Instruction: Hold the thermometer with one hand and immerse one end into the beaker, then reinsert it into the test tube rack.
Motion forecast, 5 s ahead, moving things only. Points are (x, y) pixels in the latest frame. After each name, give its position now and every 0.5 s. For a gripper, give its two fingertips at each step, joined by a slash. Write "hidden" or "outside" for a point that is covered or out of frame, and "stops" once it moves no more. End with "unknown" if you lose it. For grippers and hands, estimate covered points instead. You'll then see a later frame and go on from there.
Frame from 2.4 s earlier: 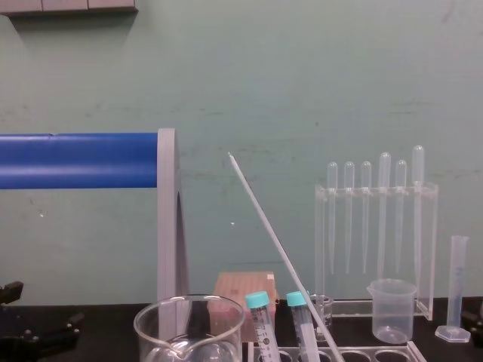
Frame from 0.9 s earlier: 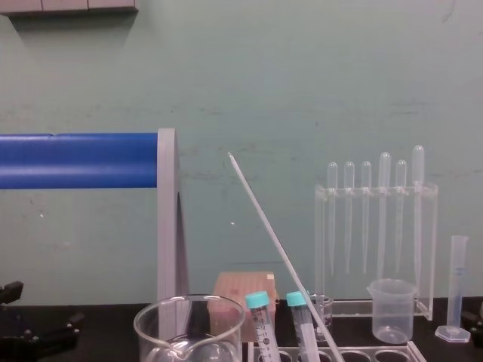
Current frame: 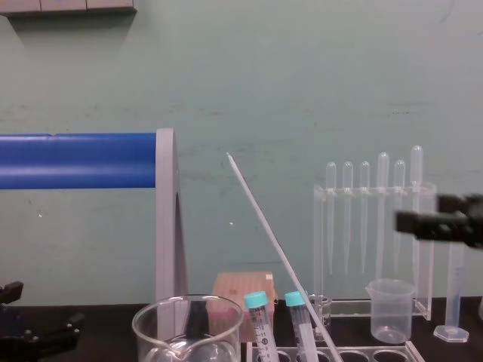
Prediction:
glass thermometer with red bulb: (300, 285) (300, 285) (300, 285) (300, 285) (300, 285) (300, 285) (308, 248) (319, 203) (329, 157) (303, 59) (249, 10)
right gripper: (398, 222)/(439, 204) (289, 229)/(323, 208) (245, 237)/(282, 216) (242, 236)/(274, 218) (245, 234)/(271, 220) (248, 232)/(267, 221) (266, 186)/(280, 178) (288, 129)/(297, 123) (309, 72)/(314, 69) outside outside

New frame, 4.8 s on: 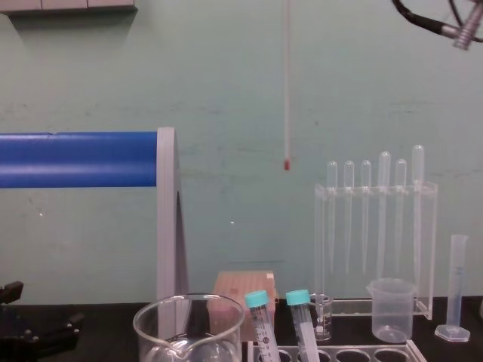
glass thermometer with red bulb: (287, 0) (192, 26) (179, 143) (178, 198) (180, 239) (179, 243) (179, 244) (178, 246) (178, 247) (178, 249) (180, 251)
right gripper: outside outside (147, 75)/(152, 72) (149, 118)/(154, 115) (152, 173)/(157, 169) (151, 176)/(156, 173) (150, 178)/(155, 174) (149, 179)/(155, 176) (149, 181)/(154, 177) (148, 183)/(153, 179) (149, 186)/(155, 182)

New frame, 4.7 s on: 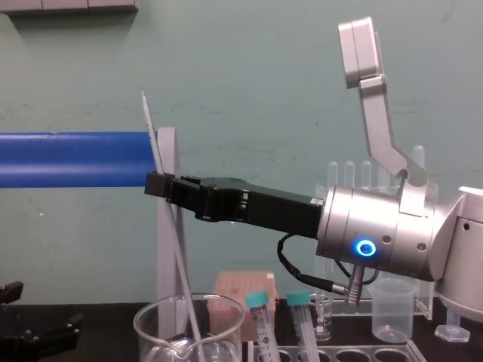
glass thermometer with red bulb: (178, 250) (181, 252) (180, 254) (182, 256) (183, 257) (183, 256) (197, 224) (263, 86) (325, 55) (339, 150) (332, 200)
right gripper: (148, 184)/(153, 180) (150, 187)/(156, 183) (150, 189)/(156, 185) (151, 191)/(157, 187) (152, 192)/(158, 188) (153, 190)/(158, 186) (153, 185)/(158, 181) outside outside (316, 89)/(321, 87) (305, 120)/(310, 117)

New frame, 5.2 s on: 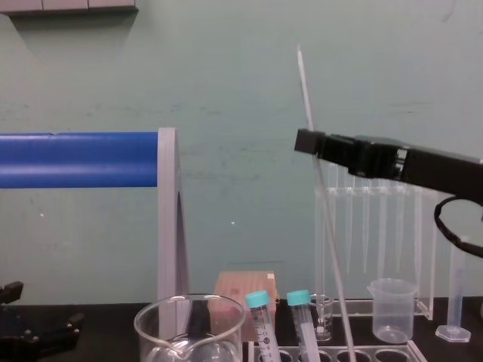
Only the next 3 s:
glass thermometer with red bulb: (327, 210) (319, 256) (313, 266) (306, 275) (301, 281) (299, 283) (297, 285)
right gripper: (298, 141)/(303, 138) (286, 186)/(291, 183) (281, 196)/(288, 192) (275, 206)/(284, 200) (296, 213)/(313, 204) (358, 215)/(391, 202) (420, 218)/(468, 199)

